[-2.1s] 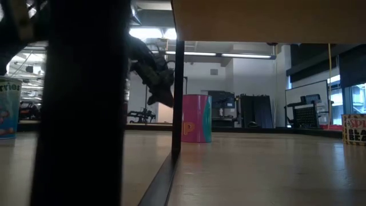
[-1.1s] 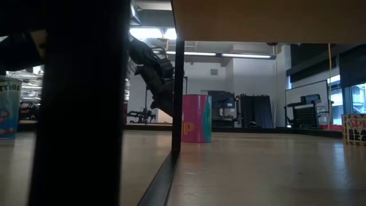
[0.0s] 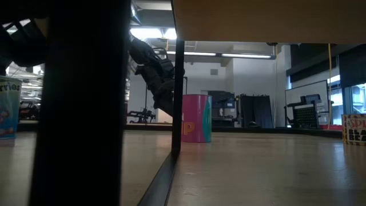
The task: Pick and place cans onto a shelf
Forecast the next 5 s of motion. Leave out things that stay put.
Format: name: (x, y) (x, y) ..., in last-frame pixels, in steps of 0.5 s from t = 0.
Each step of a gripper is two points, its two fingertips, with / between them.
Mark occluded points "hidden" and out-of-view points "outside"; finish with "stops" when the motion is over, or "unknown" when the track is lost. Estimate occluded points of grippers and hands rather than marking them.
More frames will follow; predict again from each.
black robot gripper: (178, 119)/(182, 117) (171, 120)/(179, 118) (168, 122)/(178, 120) (168, 120)/(175, 118) (171, 106)/(178, 106) (170, 109)/(174, 108) (166, 117)/(170, 114) (165, 120)/(170, 118) stops

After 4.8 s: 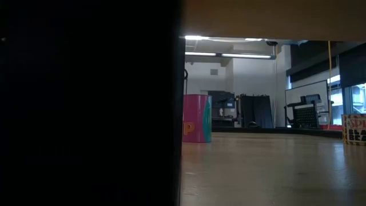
black robot gripper: (165, 122)/(170, 120) (165, 122)/(170, 120) (165, 122)/(170, 120) (165, 121)/(170, 119) (162, 108)/(168, 106) (158, 91)/(164, 89) (154, 73)/(161, 72) (159, 60)/(166, 59) (168, 63)/(173, 62) (177, 85)/(181, 83) (181, 100)/(185, 98)

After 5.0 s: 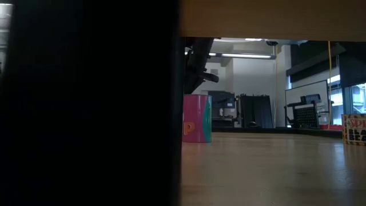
pink and teal can: (196, 118) (196, 118) (196, 118) (196, 118) (196, 118) (196, 118) (196, 118) (196, 118) (195, 118) (200, 105) (201, 68)
wooden shelf with black frame: (170, 77) (169, 77) (168, 77) (168, 77) (167, 77) (166, 77) (163, 77) stops
black robot gripper: (181, 100)/(185, 98) (179, 102)/(184, 100) (173, 102)/(179, 100) (166, 100)/(170, 97) (179, 85)/(183, 84) (187, 85)/(190, 85) (192, 93)/(194, 92) (195, 102)/(197, 100) (196, 107)/(198, 104) (199, 93)/(201, 91) (202, 55)/(204, 54)

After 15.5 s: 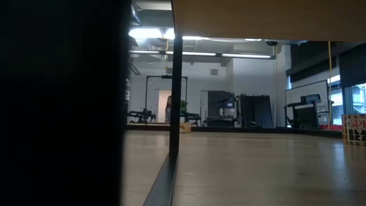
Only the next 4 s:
black robot gripper: outside (150, 32)/(152, 29) (173, 70)/(177, 68) (167, 81)/(171, 79) (162, 93)/(165, 90) (156, 104)/(158, 101) (168, 110)/(174, 108) (171, 114)/(177, 112) (172, 119)/(178, 117)

